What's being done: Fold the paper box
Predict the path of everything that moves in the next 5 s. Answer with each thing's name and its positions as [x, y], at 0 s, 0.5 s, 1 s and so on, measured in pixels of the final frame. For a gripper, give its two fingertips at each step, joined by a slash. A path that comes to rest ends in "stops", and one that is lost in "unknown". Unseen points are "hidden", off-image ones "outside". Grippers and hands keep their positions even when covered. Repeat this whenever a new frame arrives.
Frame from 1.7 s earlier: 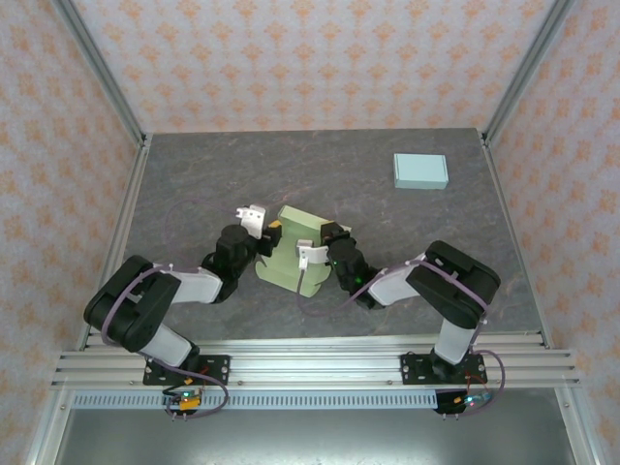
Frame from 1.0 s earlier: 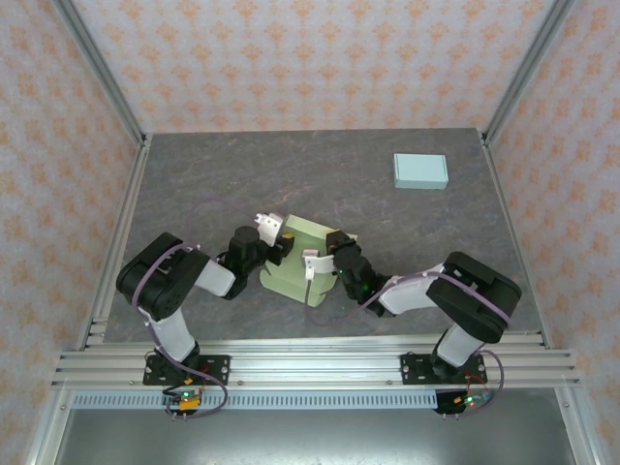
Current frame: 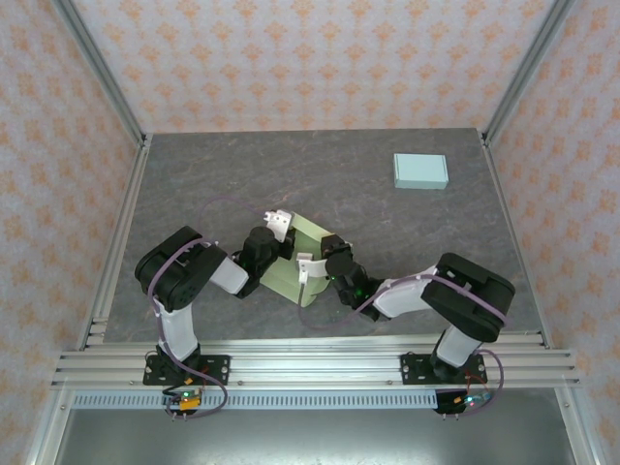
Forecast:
robot's left gripper: [291, 225]/[292, 225] [291, 223]/[299, 227] [266, 218]/[279, 222] [248, 193]/[263, 191] [243, 191]/[257, 185] [254, 205]/[266, 198] [263, 213]/[275, 207] [266, 221]/[274, 217] stops
robot's right gripper: [326, 238]/[326, 236] [327, 235]/[327, 233] [328, 241]/[328, 239] [322, 231]/[322, 229] [316, 219]/[315, 214] [320, 232]/[316, 213] [331, 210]/[351, 185] [346, 202]/[368, 201] [348, 239]/[366, 229] [339, 227]/[352, 208] [332, 240]/[342, 221]

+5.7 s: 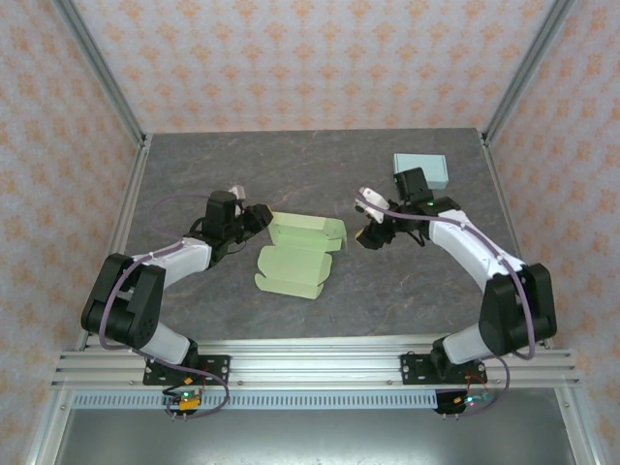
green paper box: [300, 253] [299, 253] [297, 253] [298, 253] [302, 250] [310, 244] [314, 237] [317, 237] [318, 235] [319, 226] [319, 220]
robot's right gripper: [358, 236]/[367, 217] [334, 247]/[336, 230] [336, 248]/[340, 230] [343, 238]/[351, 220] [324, 231]/[328, 220] [324, 218]/[334, 212] [316, 211]/[329, 204] [343, 218]/[353, 199] [329, 213]/[335, 199] [316, 203]/[321, 193] [314, 202]/[322, 188]

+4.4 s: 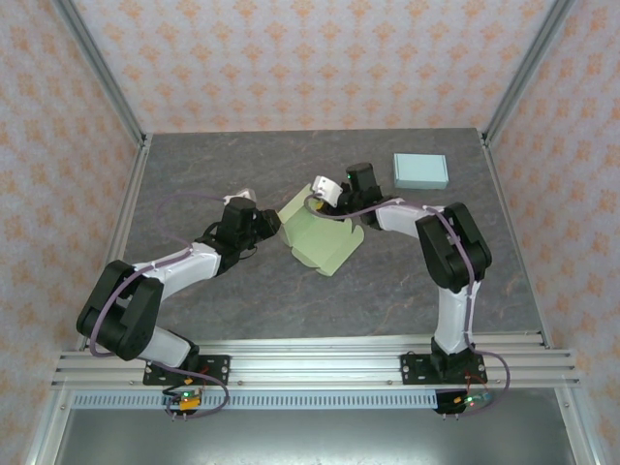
green paper box: [319, 228] [319, 220] [322, 222] [324, 223] [325, 223] [327, 219] [328, 217] [326, 209] [321, 208] [318, 227] [314, 231]
robot's left gripper: [268, 221]/[276, 218] [270, 222]/[277, 218] [271, 220]/[278, 218] [274, 220]/[281, 217] [276, 219]/[284, 217] [281, 218]/[288, 216] [283, 219]/[290, 217] [284, 218]/[291, 216] [278, 220]/[290, 218] [273, 181]/[287, 177] [292, 198]/[301, 197]
robot's right gripper: [317, 205]/[321, 196] [313, 202]/[321, 189] [318, 197]/[324, 178] [327, 204]/[329, 186] [337, 200]/[342, 182] [319, 202]/[319, 188] [315, 201]/[316, 190] [310, 183]/[310, 183] [326, 182]/[326, 182] [311, 201]/[311, 201] [304, 206]/[306, 203]

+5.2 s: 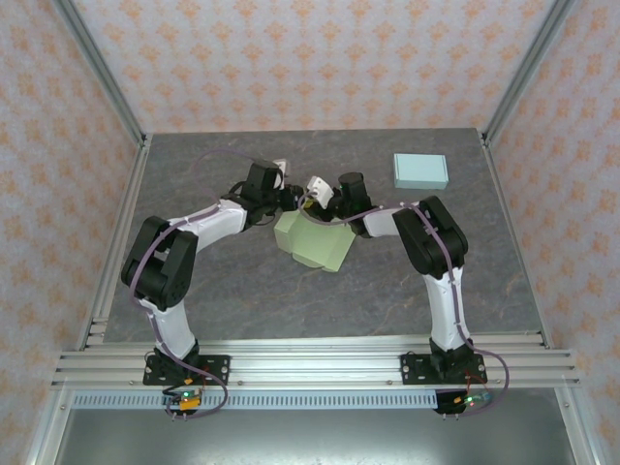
robot's left gripper: [294, 196]/[302, 196] [295, 196]/[303, 195] [292, 192]/[300, 191] [295, 192]/[302, 192] [290, 186]/[297, 185] [299, 191]/[306, 190] [295, 193]/[308, 193] [297, 175]/[319, 179] [308, 187]/[330, 194] [303, 183]/[325, 189] [300, 177]/[322, 183]
robot's right gripper: [303, 205]/[307, 198] [300, 196]/[302, 193] [299, 192]/[306, 185] [304, 196]/[307, 189] [305, 184]/[309, 180] [315, 189]/[326, 176] [326, 193]/[352, 173] [363, 158]/[400, 151] [367, 162]/[404, 157] [364, 169]/[400, 162] [362, 173]/[397, 165]

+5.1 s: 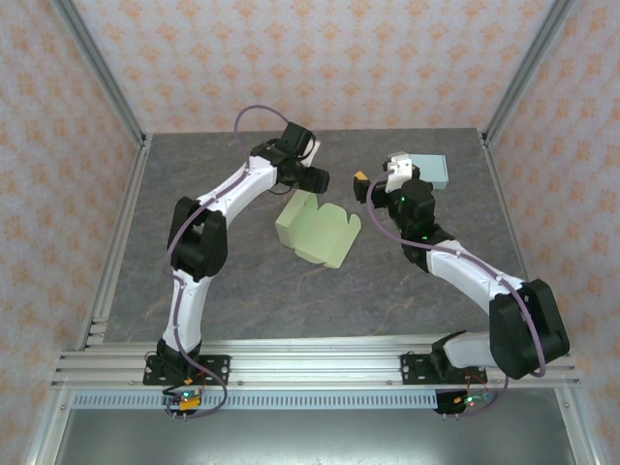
green paper box: [317, 229] [320, 231] [316, 222] [312, 209] [320, 205] [333, 206] [333, 213] [331, 222] [329, 226] [327, 223] [325, 220]
robot's left gripper: [300, 179]/[322, 185] [305, 196]/[316, 199] [302, 195]/[313, 198] [281, 177]/[292, 175] [289, 186]/[298, 182] [284, 206]/[299, 198] [263, 191]/[280, 181] [261, 198]/[279, 190] [274, 216]/[294, 217] [288, 203]/[302, 205] [300, 213]/[310, 214]
robot's right gripper: [361, 173]/[397, 166] [360, 175]/[395, 167] [368, 168]/[403, 170] [357, 187]/[376, 192] [340, 204]/[344, 206] [349, 193]/[349, 193] [346, 207]/[346, 206] [334, 202]/[346, 182] [356, 220]/[375, 211] [353, 209]/[361, 206] [348, 205]/[355, 204]

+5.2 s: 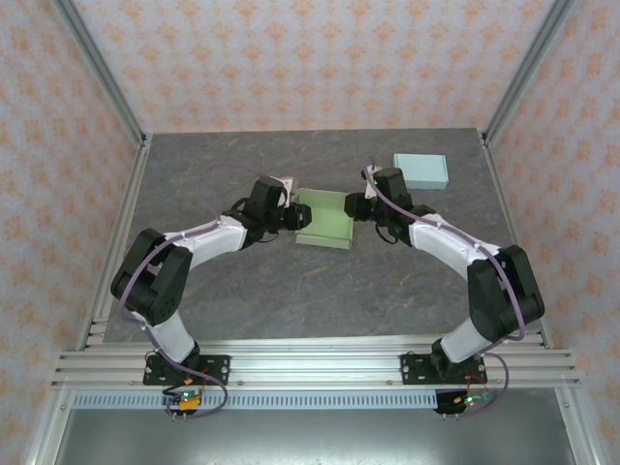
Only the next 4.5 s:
green paper box: [325, 219] [324, 220] [324, 222] [321, 218] [319, 218] [317, 218] [314, 219] [311, 224] stops
robot's left gripper: [300, 214]/[310, 214] [300, 215]/[309, 214] [297, 222]/[308, 221] [275, 205]/[293, 202] [261, 196]/[279, 188] [274, 210]/[289, 195] [285, 201]/[293, 191] [287, 205]/[299, 189] [254, 209]/[272, 198] [264, 239]/[286, 234]
robot's right gripper: [347, 203]/[354, 203] [345, 209]/[354, 210] [346, 214]/[351, 215] [347, 224]/[351, 224] [339, 221]/[351, 219] [340, 210]/[354, 206] [335, 204]/[342, 201] [334, 204]/[341, 202] [333, 204]/[340, 200] [329, 205]/[332, 203]

